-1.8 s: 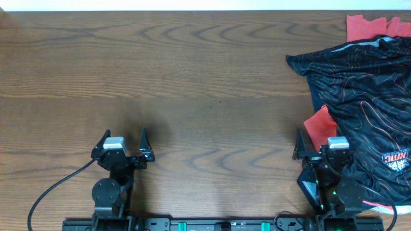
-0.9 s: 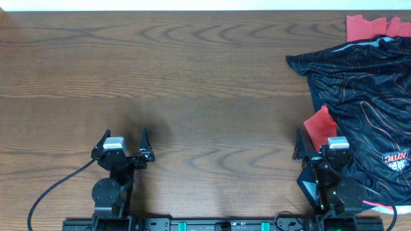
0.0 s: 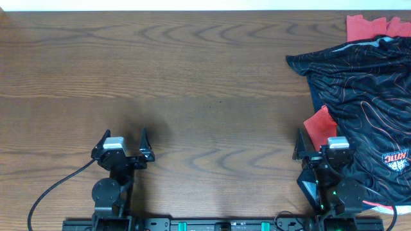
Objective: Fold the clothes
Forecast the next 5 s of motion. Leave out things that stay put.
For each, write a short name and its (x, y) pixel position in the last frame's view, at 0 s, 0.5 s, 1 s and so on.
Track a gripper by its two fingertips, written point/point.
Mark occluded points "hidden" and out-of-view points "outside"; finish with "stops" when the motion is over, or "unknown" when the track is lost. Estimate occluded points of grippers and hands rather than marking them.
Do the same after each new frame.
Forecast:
robot's left gripper: (110, 132)/(144, 129) (110, 132)/(144, 129) (110, 132)/(144, 129) (110, 132)/(144, 129) (110, 132)/(144, 129) (110, 132)/(144, 129) (110, 132)/(144, 129) (111, 132)/(145, 130) (108, 128)/(142, 126) (108, 123)/(143, 120) (108, 123)/(143, 120)
robot's right gripper: (299, 129)/(335, 127) (299, 129)/(335, 127) (299, 129)/(335, 127) (299, 129)/(335, 127) (299, 129)/(335, 127) (299, 129)/(335, 127) (299, 129)/(335, 127) (298, 130)/(333, 129) (309, 122)/(345, 125) (318, 126)/(354, 132) (337, 148)/(357, 156)

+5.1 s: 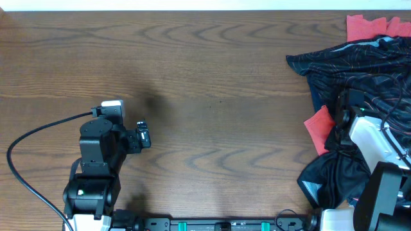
black patterned jersey: (363, 118) (363, 117) (360, 115) (353, 90) (317, 95) (297, 101) (289, 104) (289, 104) (218, 94) (167, 91) (167, 91)
robot's left gripper: (108, 123)/(143, 120) (108, 123)/(143, 120) (108, 123)/(143, 120) (108, 123)/(143, 120) (108, 123)/(143, 120) (108, 121)/(143, 117) (151, 112)/(179, 109) (199, 127)/(201, 127) (107, 63)/(119, 57) (138, 123)/(162, 108) (173, 149)/(194, 131)
robot's right gripper: (339, 149)/(359, 156) (346, 145)/(360, 151) (345, 146)/(345, 146) (302, 88)/(302, 88) (229, 97)/(229, 97) (223, 99)/(253, 88) (297, 101)/(331, 107) (309, 104)/(343, 114) (308, 106)/(342, 117) stops

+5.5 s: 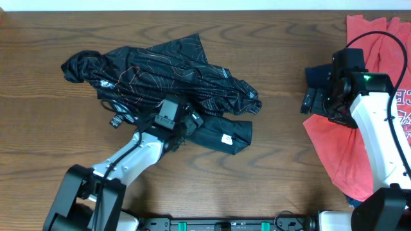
black patterned jersey: (167, 91) (167, 91) (167, 91) (161, 98) (155, 105) (153, 107) (153, 107) (153, 107) (153, 106) (161, 88) (172, 77)
robot's left gripper: (181, 137)/(201, 118) (192, 139)/(210, 119) (192, 124)/(193, 123) (144, 143)/(144, 143) (91, 154)/(92, 153) (94, 155)/(95, 155) (98, 159)/(99, 158) (99, 159)/(99, 159) (100, 158)/(100, 158) (86, 118)/(86, 118) (49, 67)/(50, 67)
robot's right gripper: (306, 109)/(340, 119) (306, 109)/(340, 120) (306, 111)/(340, 121) (290, 106)/(319, 111) (250, 115)/(275, 116) (224, 128)/(246, 127) (218, 129)/(236, 124) (223, 130)/(230, 128) (239, 129)/(239, 129) (286, 72)/(286, 72) (339, 24)/(339, 24)

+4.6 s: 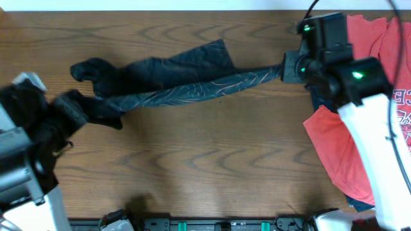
black patterned jersey: (164, 82) (174, 76) (185, 69) (196, 63) (191, 27) (202, 56) (215, 91) (216, 99) (212, 93) stops
robot's left gripper: (76, 102)/(76, 102) (37, 54)/(38, 54) (46, 15)/(47, 14) outside outside (123, 69)/(124, 69) (141, 141)/(142, 141) (142, 149)/(143, 148) (134, 105)/(135, 104) (126, 120)/(145, 108) (142, 142)/(158, 132)
robot's right gripper: (294, 59)/(294, 59) (359, 11)/(359, 11) outside outside outside (355, 44)/(355, 44) (339, 115)/(339, 115) (328, 128)/(328, 128) (314, 87)/(315, 88) (308, 85)/(322, 91) (297, 95)/(311, 99)

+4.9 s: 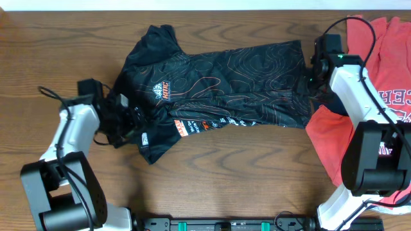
robot's left gripper: (136, 139)/(154, 127) (157, 129)/(158, 129) (143, 127)/(156, 119) (147, 142)/(151, 141) (158, 113)/(158, 113) (139, 100)/(158, 91) (132, 131)/(152, 122) (132, 139)/(153, 130) stops
robot's right gripper: (298, 93)/(313, 97) (296, 98)/(311, 102) (296, 98)/(311, 102) (296, 98)/(311, 102) (296, 99)/(312, 103) (296, 99)/(311, 103) (281, 76)/(296, 78) (278, 93)/(293, 95) (280, 101)/(294, 103) (281, 104)/(293, 106) (287, 104)/(287, 104)

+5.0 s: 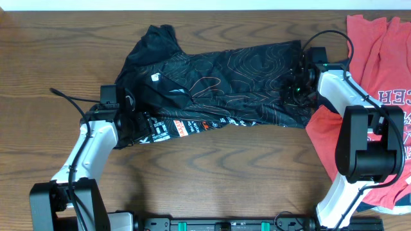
black patterned jersey: (211, 89) (211, 89) (211, 89) (211, 89) (211, 89) (210, 89) (206, 91) (196, 97) (186, 103) (191, 108) (194, 112)
robot's left gripper: (132, 138)/(153, 129) (132, 138)/(153, 129) (132, 139)/(153, 129) (128, 139)/(153, 129) (121, 136)/(148, 125) (130, 134)/(140, 130) (126, 139)/(126, 139) (106, 151)/(107, 150) (107, 151)/(108, 150) (107, 151)/(108, 150) (109, 159)/(110, 159)
robot's right gripper: (287, 104)/(287, 104) (299, 90)/(299, 90) (307, 62)/(307, 62) (305, 63)/(319, 66) (301, 87)/(314, 89) (300, 90)/(313, 93) (301, 96)/(313, 99) (282, 108)/(300, 110) (277, 128)/(296, 129) (285, 133)/(285, 133) (299, 154)/(299, 154)

